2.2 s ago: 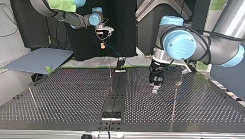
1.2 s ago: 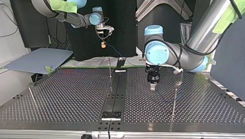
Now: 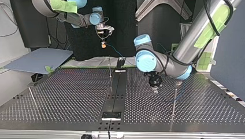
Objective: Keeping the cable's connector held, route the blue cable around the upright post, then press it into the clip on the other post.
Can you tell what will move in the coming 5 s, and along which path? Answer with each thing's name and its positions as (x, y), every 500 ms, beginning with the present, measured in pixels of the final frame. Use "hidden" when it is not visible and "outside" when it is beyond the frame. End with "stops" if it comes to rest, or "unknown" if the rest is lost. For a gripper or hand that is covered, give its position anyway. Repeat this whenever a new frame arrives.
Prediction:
robot's left gripper: (157, 88) (153, 85) (157, 87) (155, 89) (153, 85) (152, 83) (152, 77) (150, 73) (146, 69) (142, 66) (137, 64)

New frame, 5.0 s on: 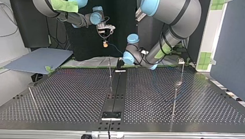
robot's left gripper: (137, 64) (135, 60) (132, 58) (129, 52) (127, 51) (124, 50) (121, 48) (121, 48) (122, 48) (120, 52) (120, 51)

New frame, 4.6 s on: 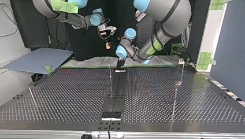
robot's left gripper: (119, 52) (121, 51) (126, 50) (125, 51) (124, 51) (130, 50) (132, 51) (132, 52) stops
robot's right gripper: (109, 46) (109, 46) (109, 46) (109, 46) (112, 46) (112, 45) stops

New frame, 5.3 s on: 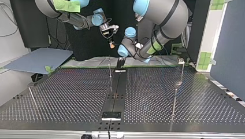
blue cable with connector: (161, 72) (160, 71) (160, 71) (160, 71) (159, 70) (158, 70) (157, 70) (155, 70) (154, 71) (153, 71) (150, 71)
robot's left gripper: (130, 53) (127, 53) (125, 52) (122, 51) (119, 53) (117, 53) (116, 55) (115, 55) (115, 56) (116, 59) (117, 59)
robot's right gripper: (113, 45) (111, 45) (108, 45) (104, 48) (103, 49) (100, 51) (97, 52) (95, 54) (92, 55) (91, 57) (88, 57)

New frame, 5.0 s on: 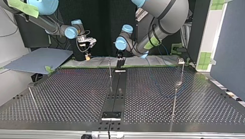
robot's left gripper: (117, 59) (119, 60) (115, 63) (112, 63) (112, 64) (114, 66) (115, 67) (118, 67) (119, 65) (117, 58) (113, 54)
robot's right gripper: (88, 57) (88, 58) (88, 59) (88, 60) (88, 60) (87, 63) (86, 64) stops

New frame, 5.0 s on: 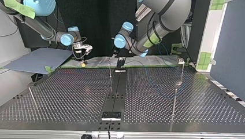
robot's left gripper: (113, 54) (111, 55) (111, 55) (111, 54) (116, 53) (124, 45) (131, 38) (133, 37) (137, 37) (139, 36) (139, 36)

